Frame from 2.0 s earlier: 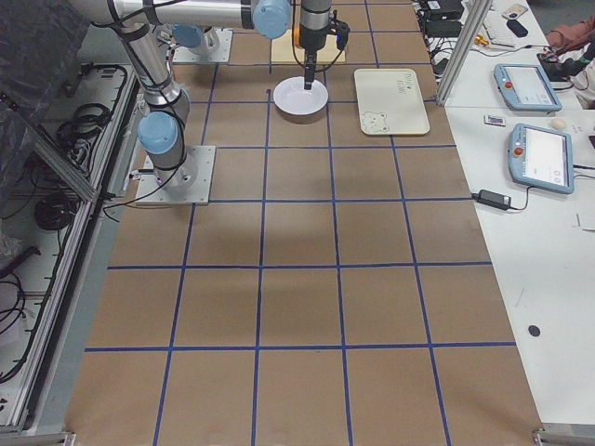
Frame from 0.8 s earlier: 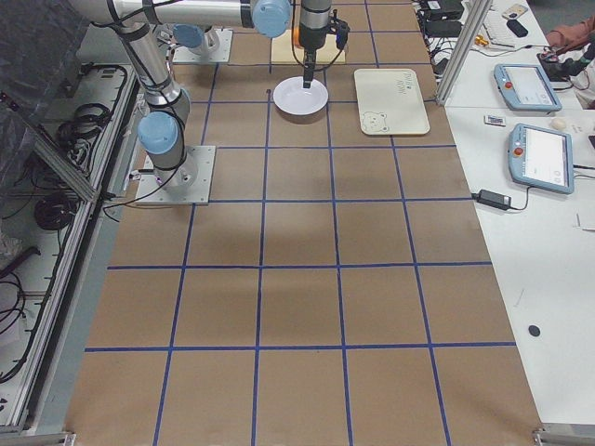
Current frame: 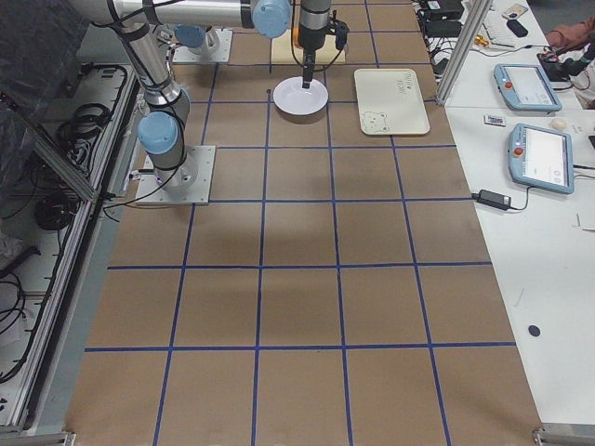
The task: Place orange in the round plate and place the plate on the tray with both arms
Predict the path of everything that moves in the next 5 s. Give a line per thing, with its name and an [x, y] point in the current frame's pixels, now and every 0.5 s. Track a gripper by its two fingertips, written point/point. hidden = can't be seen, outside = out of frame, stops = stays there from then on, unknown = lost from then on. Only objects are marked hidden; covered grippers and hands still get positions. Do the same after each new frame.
orange: [300, 37] [300, 37] hidden hidden hidden hidden [301, 69] [301, 77] [300, 88] [298, 95] [295, 99]
robot's left gripper: outside outside [310, 4]/[312, 15] [298, 28]/[300, 40] [297, 33]/[298, 43] [304, 35]/[307, 45] [300, 59]/[305, 68] [293, 78]/[296, 86] [300, 74]/[304, 83] [312, 44]/[316, 52] outside/[317, 7]
robot's right gripper: [307, 69]/[306, 88] [307, 69]/[306, 88] [307, 70]/[306, 88] [307, 70]/[306, 88] [306, 70]/[306, 88] [306, 70]/[305, 88] [307, 70]/[306, 88] [309, 72]/[308, 91] [311, 74]/[310, 92] [319, 86]/[316, 105] [325, 90]/[324, 112]

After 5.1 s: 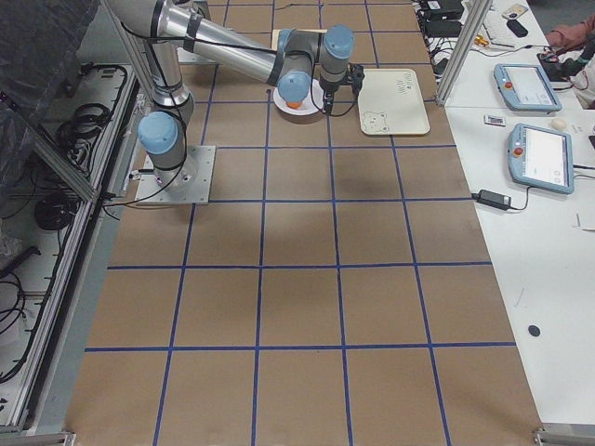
orange: [295, 99] hidden hidden hidden hidden hidden hidden [320, 76] [325, 75] hidden hidden
white round plate: [300, 96] [300, 96] [300, 96] [300, 96] [300, 96] [300, 95] [303, 93] [311, 89] [326, 83] [347, 77] [368, 71]
robot's left gripper: outside/[317, 2] outside outside stops
robot's right gripper: [327, 89]/[325, 112] [332, 91]/[332, 114] [326, 94]/[327, 115] [318, 96]/[319, 116] [313, 99]/[314, 115] [311, 99]/[311, 114] [309, 106]/[310, 109] [317, 104]/[317, 105] [334, 94]/[334, 96] [355, 85]/[355, 87] [380, 87]/[380, 89]

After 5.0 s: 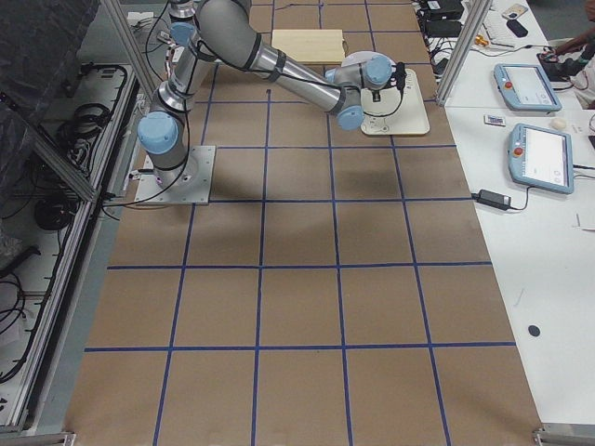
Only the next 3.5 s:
white round plate: [366, 71] [380, 79] [383, 85] [385, 90] stops
robot's right gripper: [378, 86]/[378, 88] [388, 94]/[388, 96] [390, 102]/[390, 104] [391, 104]/[391, 113] [396, 94]/[397, 115] [385, 89]/[386, 110] [339, 83]/[338, 103] [311, 78]/[309, 96]

